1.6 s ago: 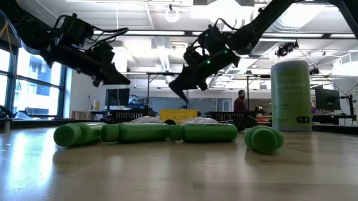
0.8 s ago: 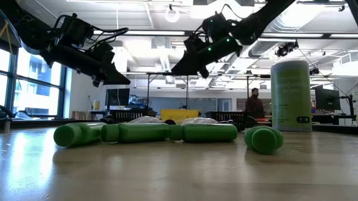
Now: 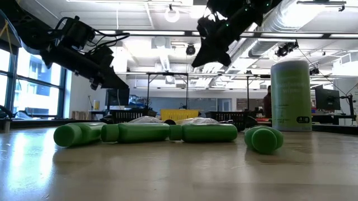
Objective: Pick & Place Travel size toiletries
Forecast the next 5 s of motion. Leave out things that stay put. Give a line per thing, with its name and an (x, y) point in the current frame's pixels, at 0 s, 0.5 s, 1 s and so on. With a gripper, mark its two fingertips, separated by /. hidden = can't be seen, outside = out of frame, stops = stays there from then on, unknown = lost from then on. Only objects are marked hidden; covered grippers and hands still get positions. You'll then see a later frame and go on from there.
robot's right gripper: (192, 66)/(193, 66) (190, 63)/(190, 63) (182, 51)/(182, 51) (189, 59)/(189, 59) (189, 60)/(189, 60) (192, 62)/(192, 62) (192, 59)/(192, 59) (193, 65)/(193, 65) (220, 66)/(220, 67) (277, 42)/(278, 42) (264, 86)/(307, 101)

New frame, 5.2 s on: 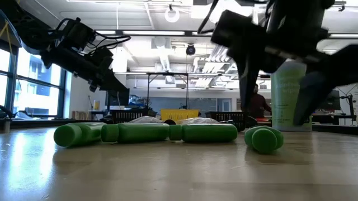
small green bottle: (264, 139) (271, 138) (287, 135) (284, 130) (251, 87) (235, 82) (229, 86) (226, 102) (225, 107) hidden hidden
robot's right gripper: (247, 108)/(297, 124) (252, 134)/(284, 141) (256, 137)/(276, 139) (257, 133)/(275, 134) (235, 85)/(249, 90) (223, 79)/(233, 82) (218, 83)/(226, 85) (215, 101)/(222, 103) (215, 103)/(222, 105) (215, 109)/(222, 111) (213, 106)/(224, 109)

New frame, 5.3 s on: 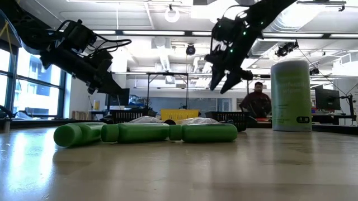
robot's left gripper: (125, 94)/(125, 94) (125, 94)/(125, 94) (124, 94)/(124, 94) (122, 98)/(122, 98) (122, 98)/(122, 98) (121, 99)/(121, 99) (121, 100)/(121, 100) (119, 101)/(119, 101) (117, 105)/(117, 105) (121, 101)/(121, 101) (131, 90)/(131, 90)
robot's right gripper: (212, 91)/(221, 94) (210, 69)/(216, 72) (208, 60)/(211, 63) (207, 59)/(207, 59) (203, 68)/(203, 68) (203, 63)/(203, 63) (209, 71)/(209, 71) (234, 59)/(234, 59) (247, 55)/(247, 55) (253, 52)/(253, 52) (254, 52)/(254, 52)

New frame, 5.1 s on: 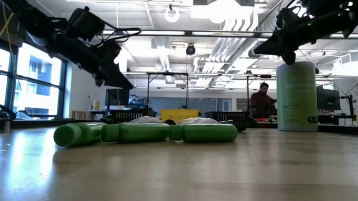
robot's left gripper: (133, 88)/(133, 88) (138, 80)/(138, 80) (135, 78)/(135, 78) (127, 85)/(127, 85) (121, 110)/(121, 110) (120, 116)/(120, 118) (118, 119)/(118, 119) (115, 121)/(128, 106) (120, 120)/(136, 106) (120, 127)/(136, 114) (124, 130)/(140, 118)
robot's right gripper: (254, 52)/(254, 52) (254, 52)/(254, 52) (254, 54)/(254, 54) (255, 56)/(255, 56) (255, 58)/(255, 58) (255, 60)/(255, 60) (255, 61)/(255, 61) (255, 61)/(255, 61) (255, 61)/(255, 61) (256, 58)/(256, 58) (257, 57)/(257, 57)

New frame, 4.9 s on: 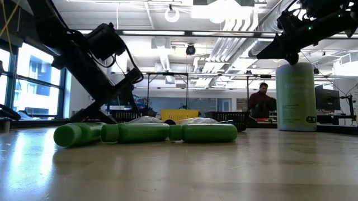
clear plastic toiletry bag: (146, 123) (148, 124) (154, 115) (159, 102) (167, 74) (150, 70) (135, 86) (137, 96) (139, 101) (137, 104) (136, 105)
robot's left gripper: (124, 130)/(140, 118) (131, 130)/(139, 123) (139, 123)/(140, 122) (148, 98)/(148, 98) (157, 57)/(157, 57) (137, 61)/(137, 61) (129, 74)/(129, 74) (134, 90)/(134, 90) (135, 92)/(135, 92) (135, 100)/(135, 100) (137, 98)/(141, 101)

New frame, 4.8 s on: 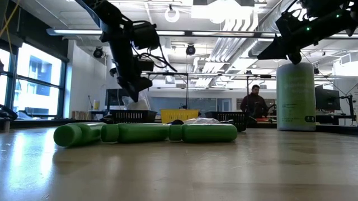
robot's left gripper: (135, 100)/(136, 100) (144, 84)/(150, 87) (154, 68)/(162, 68) (166, 64)/(171, 63) (176, 63)/(176, 63) (182, 49)/(182, 49) (185, 50)/(185, 50) (176, 63)/(181, 55) (175, 65)/(184, 49) (160, 70)/(176, 56) (184, 93)/(203, 78)
robot's right gripper: (257, 58)/(257, 58) (257, 58)/(257, 58) (257, 57)/(257, 57) (256, 57)/(256, 57) (254, 52)/(254, 52) (250, 52)/(250, 52) (251, 48)/(251, 48) (252, 50)/(252, 50) (252, 49)/(252, 49) (249, 43)/(249, 43) (252, 47)/(252, 47)

